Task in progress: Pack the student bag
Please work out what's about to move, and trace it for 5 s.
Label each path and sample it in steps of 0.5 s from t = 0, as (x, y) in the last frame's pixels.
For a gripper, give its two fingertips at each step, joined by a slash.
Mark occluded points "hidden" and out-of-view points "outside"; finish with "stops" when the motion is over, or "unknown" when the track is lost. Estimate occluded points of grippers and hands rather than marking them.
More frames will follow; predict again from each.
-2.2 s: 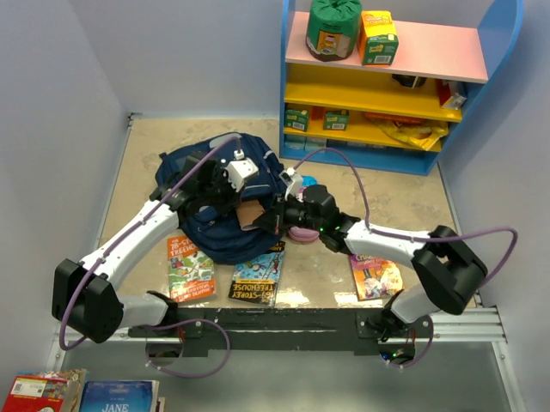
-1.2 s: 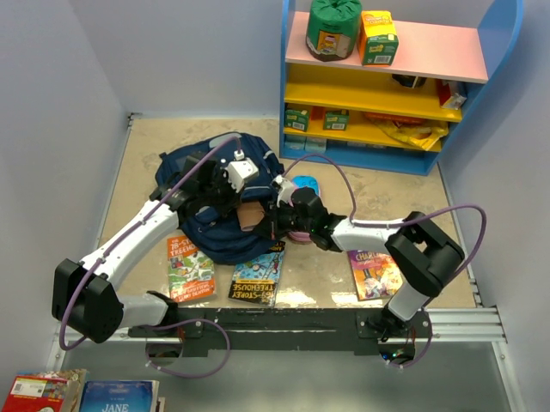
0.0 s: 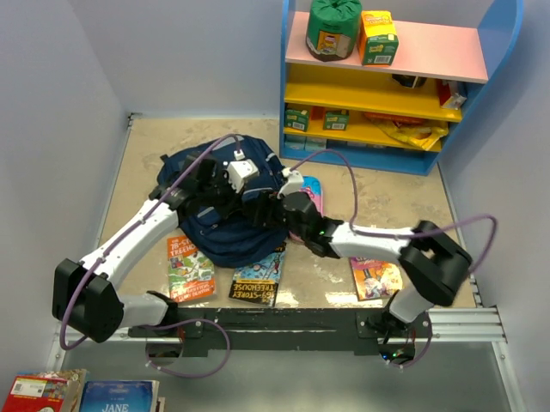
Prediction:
robot's left gripper: (244, 205)/(245, 205) (240, 179)/(250, 195) (196, 185)/(206, 197) (196, 191)/(205, 203) (197, 194)/(205, 205) (199, 196)/(205, 206) (200, 198)/(205, 207) (202, 204)/(208, 215) (213, 222)/(214, 235) (223, 223)/(224, 233) (223, 227)/(223, 227)
robot's right gripper: (245, 210)/(263, 208) (257, 220)/(282, 217) (218, 254)/(238, 248) (207, 244)/(223, 241) (212, 246)/(223, 243) (222, 242)/(230, 240) (222, 240)/(228, 239) (229, 242)/(229, 242) (230, 235)/(230, 235) (232, 233)/(232, 233) (236, 228)/(236, 228)

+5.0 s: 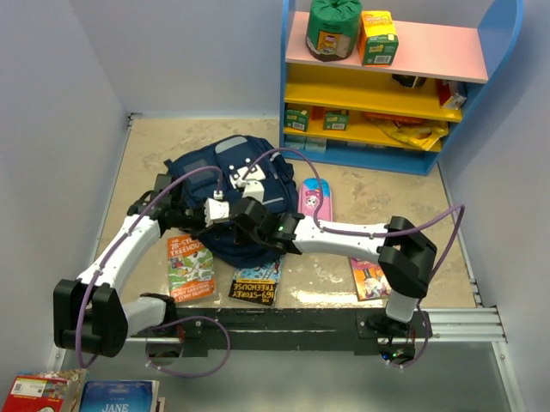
navy blue backpack: (234, 200) (234, 199) (233, 200) (232, 201) (232, 201) (232, 202) (233, 209) (234, 216) (232, 220) (232, 220) (227, 221)
robot's left gripper: (223, 227)/(223, 227) (223, 224)/(223, 224) (221, 224)/(221, 224) (242, 205)/(244, 224) (270, 209)/(273, 221) (274, 215)/(274, 215) (270, 223)/(270, 223) (253, 223)/(253, 223) (241, 239)/(241, 239) stops
robot's right gripper: (235, 229)/(235, 229) (262, 216)/(262, 216) (285, 205)/(285, 205) (285, 212)/(285, 212) (284, 211)/(284, 211) (288, 210)/(288, 210) (284, 204)/(286, 203) (278, 184)/(291, 182) (282, 197)/(292, 196) (271, 197)/(279, 196) (266, 200)/(269, 199)

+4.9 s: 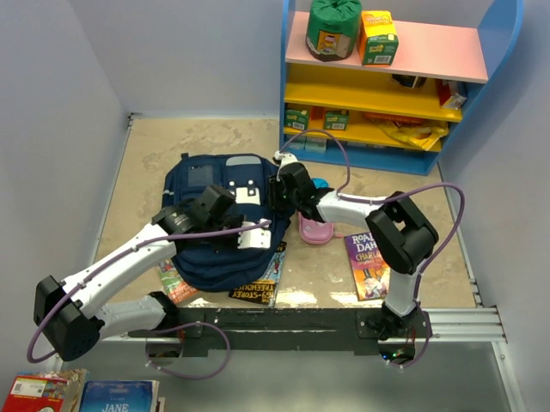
navy blue backpack: (227, 221) (227, 221) (236, 221) (237, 227) (237, 228) (237, 226) (237, 226) (239, 222) (246, 210) stops
robot's left gripper: (240, 241)/(240, 241) (240, 241)/(240, 241) (240, 227)/(240, 227) (252, 225)/(252, 228) (255, 253)/(253, 267) (253, 257)/(253, 257) (254, 255)/(254, 255) (255, 253)/(255, 253) (260, 210)/(260, 210) (260, 206)/(260, 206) (264, 204)/(264, 204)
robot's right gripper: (265, 201)/(273, 199) (268, 196)/(269, 196) (281, 204)/(281, 204) (281, 212)/(281, 212) (280, 213)/(283, 212) (281, 210)/(283, 210) (283, 211)/(285, 210) (285, 207)/(286, 207) (290, 210)/(290, 210) (284, 216)/(284, 216) (255, 227)/(255, 227)

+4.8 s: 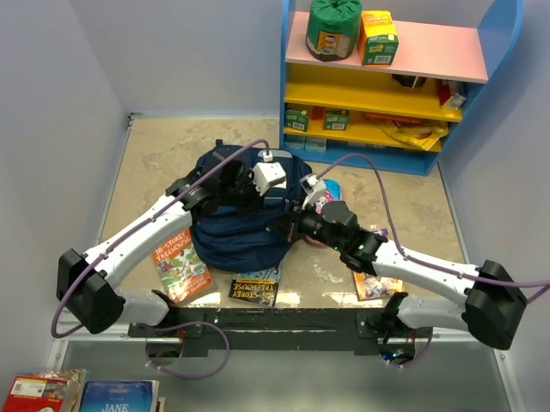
navy blue backpack: (247, 208) (246, 210) (244, 213) (242, 211) (240, 209) (238, 209) (238, 209) (238, 209) (235, 209) stops
pink pencil case: (323, 212) (323, 212) (323, 212) (323, 212) (323, 212) (323, 212) (322, 212) (311, 216) (301, 217) (297, 215) (297, 215)
robot's left gripper: (263, 203)/(263, 203) (264, 205)/(264, 205) (258, 185)/(258, 185) (254, 172)/(254, 172) (247, 175)/(247, 175) (247, 183)/(247, 183) (250, 186)/(250, 186) (253, 189)/(253, 189) stops
robot's right gripper: (267, 222)/(268, 222) (243, 237)/(243, 236) (215, 233)/(215, 232) (189, 260)/(205, 240) (275, 190)/(303, 183) (326, 199)/(351, 205) (317, 204)/(338, 212) (310, 208)/(322, 214) (302, 198)/(311, 205) (293, 216)/(309, 220) (299, 216)/(303, 217)

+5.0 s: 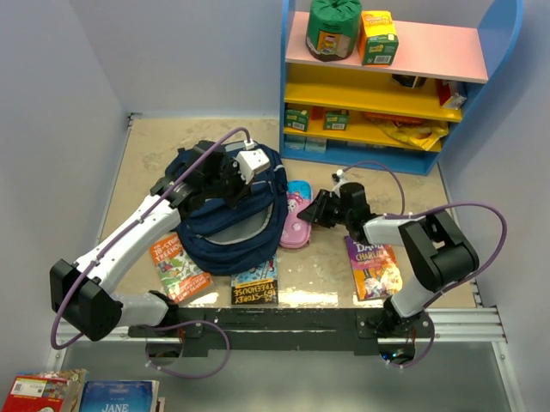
pink pencil case: (297, 215) (300, 214) (289, 220) (276, 231) (260, 214) (254, 209) (253, 210) hidden hidden hidden hidden
robot's left gripper: (252, 192)/(252, 192) (252, 191)/(252, 191) (251, 189)/(251, 189) (258, 190)/(258, 190) (262, 191)/(262, 191) (255, 185)/(255, 185) (256, 186)/(256, 186) (258, 182)/(266, 195) (198, 194)/(207, 209) (207, 199)/(213, 212) (208, 195)/(214, 206)
robot's right gripper: (299, 216)/(304, 218) (309, 211)/(311, 211) (294, 221)/(296, 221) (281, 227)/(283, 228) (263, 197)/(265, 199) (251, 193)/(265, 201) (271, 212)/(283, 211) (242, 246)/(257, 229) (215, 255)/(224, 237) (198, 250)/(206, 237) (198, 245)/(203, 236)

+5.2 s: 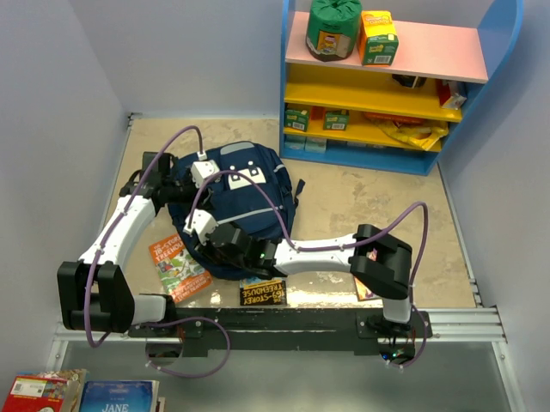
navy blue backpack: (232, 209) (232, 209) (232, 209) (232, 209) (235, 203) (240, 197) (242, 198) stops
black and blue 169-Storey Treehouse book: (262, 274) (262, 274) (262, 274) (262, 274) (265, 272) (271, 269) (274, 269) (279, 269) (284, 269) stops
robot's left gripper: (208, 194)/(214, 206) (208, 195)/(215, 206) (208, 194)/(215, 205) (209, 196)/(215, 206) (205, 196)/(211, 209) (202, 214)/(205, 229) (218, 213)/(218, 231) (226, 225)/(226, 225) (229, 210)/(229, 210) (243, 213)/(240, 239) (243, 224)/(243, 225)
robot's right gripper: (199, 247)/(206, 236) (198, 252)/(206, 241) (196, 258)/(205, 247) (203, 247)/(204, 246) (211, 231)/(211, 231) (222, 222)/(222, 222) (235, 226)/(235, 226) (239, 228)/(239, 228) (250, 232)/(253, 230) (267, 230)/(273, 227) (275, 231)/(280, 229)

